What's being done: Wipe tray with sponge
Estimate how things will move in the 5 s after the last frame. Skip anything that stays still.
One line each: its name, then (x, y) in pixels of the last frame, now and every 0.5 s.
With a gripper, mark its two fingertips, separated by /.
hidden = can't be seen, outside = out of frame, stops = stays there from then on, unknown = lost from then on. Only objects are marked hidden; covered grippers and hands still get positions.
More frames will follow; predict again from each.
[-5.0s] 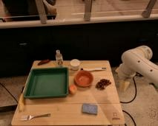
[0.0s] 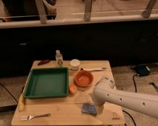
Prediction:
blue sponge: (90, 109) (88, 107) (87, 106) (86, 105) (84, 103) (83, 102) (81, 100) (80, 99) (79, 97) (77, 96) (76, 95)
robot's right gripper: (99, 114)/(90, 96) (98, 115)/(89, 98) (96, 116)/(89, 100) (95, 116)/(88, 102) (93, 114)/(90, 106) (93, 111)/(92, 107) (93, 107)/(92, 105) (91, 104)/(89, 102) (88, 101)/(87, 99) (85, 97)/(83, 95) (80, 93)/(78, 91)

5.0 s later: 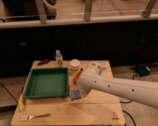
blue sponge: (76, 95) (74, 93) (72, 92) (69, 91) (67, 90) (65, 89) (63, 87) (61, 86) (58, 85) (56, 84) (54, 83)
robot's right gripper: (80, 93)/(78, 91) (75, 90)/(74, 88) (70, 87)/(69, 85) (68, 85)/(67, 83) (65, 83)/(63, 81) (62, 82)/(61, 80) (60, 81)/(59, 80) (59, 81)/(58, 80) stops

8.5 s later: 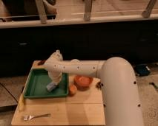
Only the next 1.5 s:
blue sponge: (52, 86) (52, 84) (52, 82) (52, 80)
robot's right gripper: (56, 85)/(55, 84) (62, 82)/(60, 81) (58, 78)/(57, 77) (53, 83)/(52, 82)

